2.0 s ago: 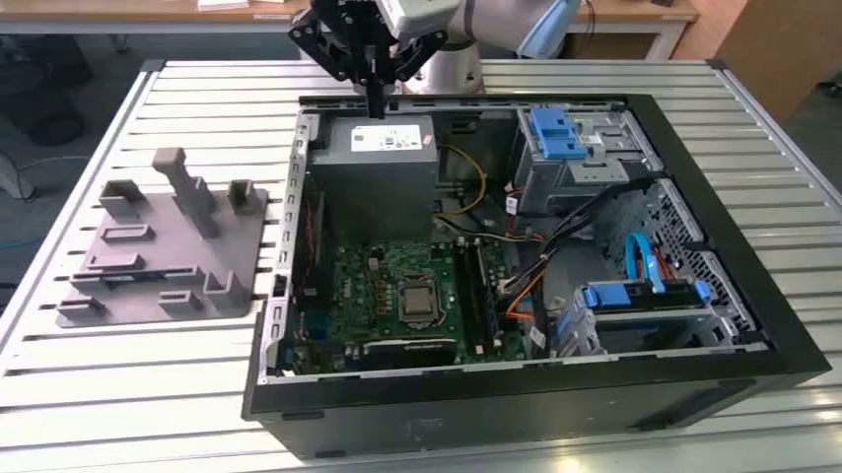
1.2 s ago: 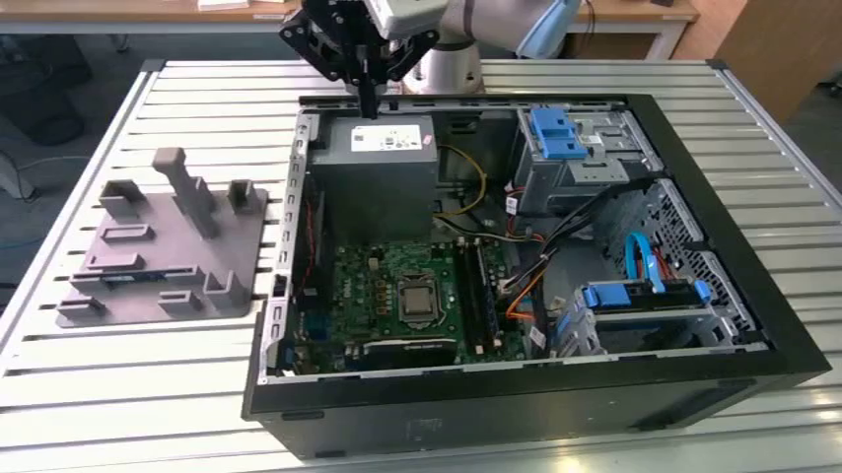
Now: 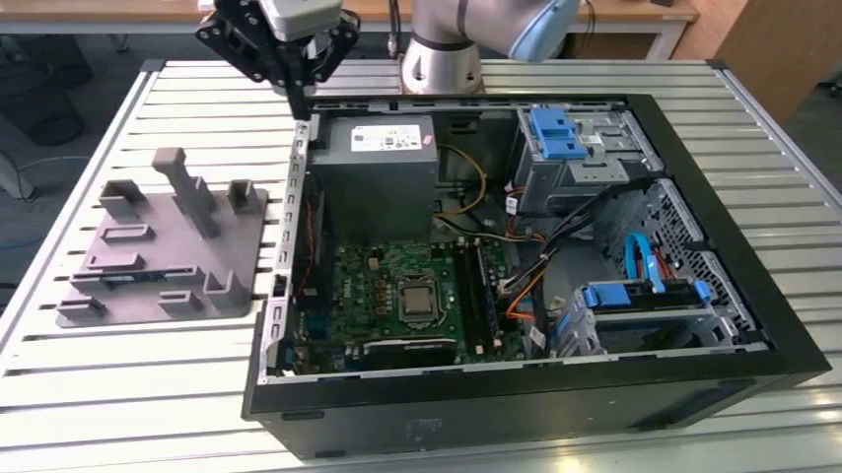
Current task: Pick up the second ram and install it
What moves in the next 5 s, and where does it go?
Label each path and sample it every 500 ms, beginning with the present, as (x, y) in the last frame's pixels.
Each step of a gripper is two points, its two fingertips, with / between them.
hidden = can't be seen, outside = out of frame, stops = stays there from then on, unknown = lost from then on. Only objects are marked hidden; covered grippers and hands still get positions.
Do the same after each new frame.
gripper: (306, 118)/(306, 118) (282, 118)/(282, 118) (258, 119)/(257, 119) (234, 119)/(233, 119) (209, 120)/(209, 120) (186, 121)/(185, 121) (163, 121)/(163, 121) (145, 123)/(144, 123) (130, 124)/(129, 124) (113, 127)/(112, 127) (109, 134)/(109, 134)

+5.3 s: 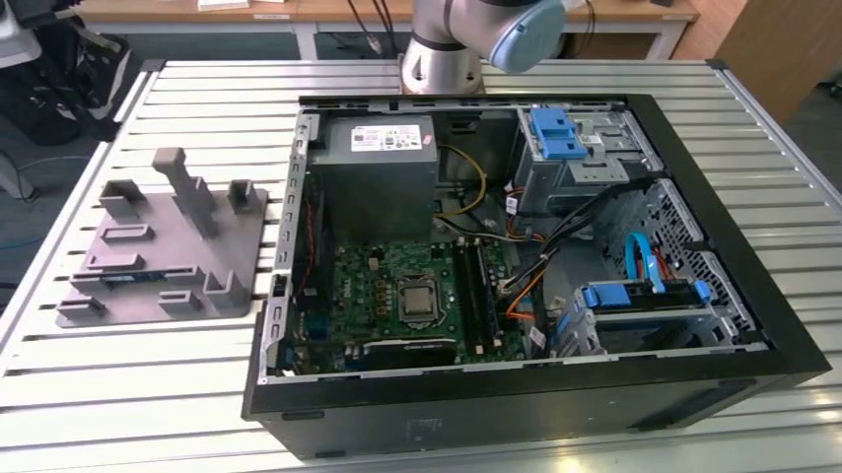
gripper: (112, 138)/(111, 138) (116, 147)/(115, 147) (120, 156)/(119, 156) (123, 164)/(122, 164) (124, 172)/(123, 172) (124, 178)/(123, 178) (124, 183)/(123, 183) (124, 188)/(123, 188) (122, 193)/(122, 193) (121, 197)/(120, 197) (120, 201)/(120, 201)

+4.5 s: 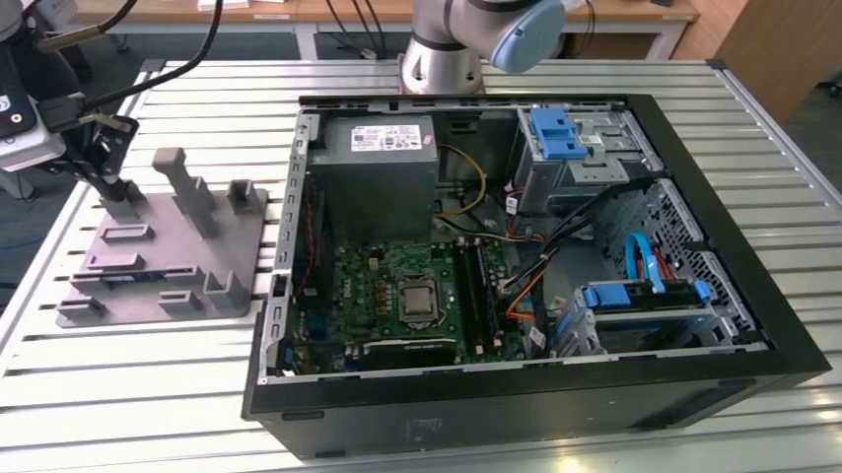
gripper: (121, 197)/(120, 197) (120, 201)/(120, 201) (120, 205)/(119, 205) (115, 209)/(115, 209) (114, 214)/(114, 214) (117, 219)/(116, 219) (119, 224)/(119, 224) (121, 229)/(121, 229) (121, 234)/(121, 234) (121, 239)/(120, 239) (119, 248)/(118, 248)

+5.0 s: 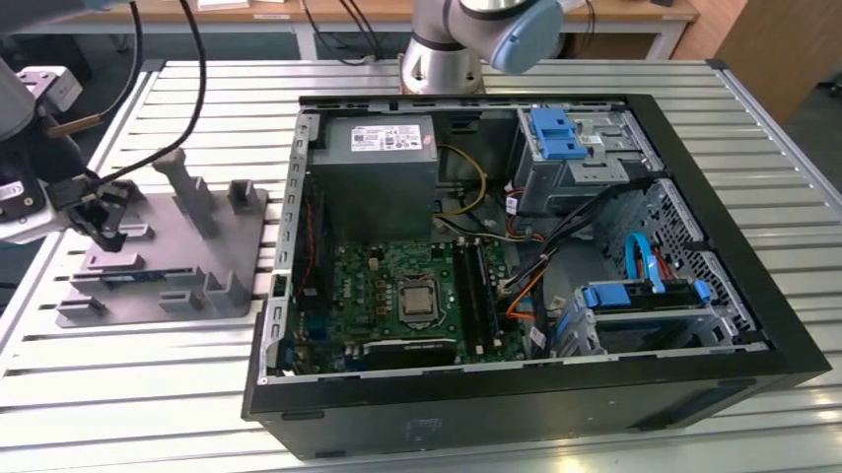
gripper: (119, 248)/(118, 248) (119, 261)/(119, 261) (117, 262)/(117, 262) (115, 263)/(114, 263) (119, 265)/(119, 265) (132, 268)/(131, 268) stops

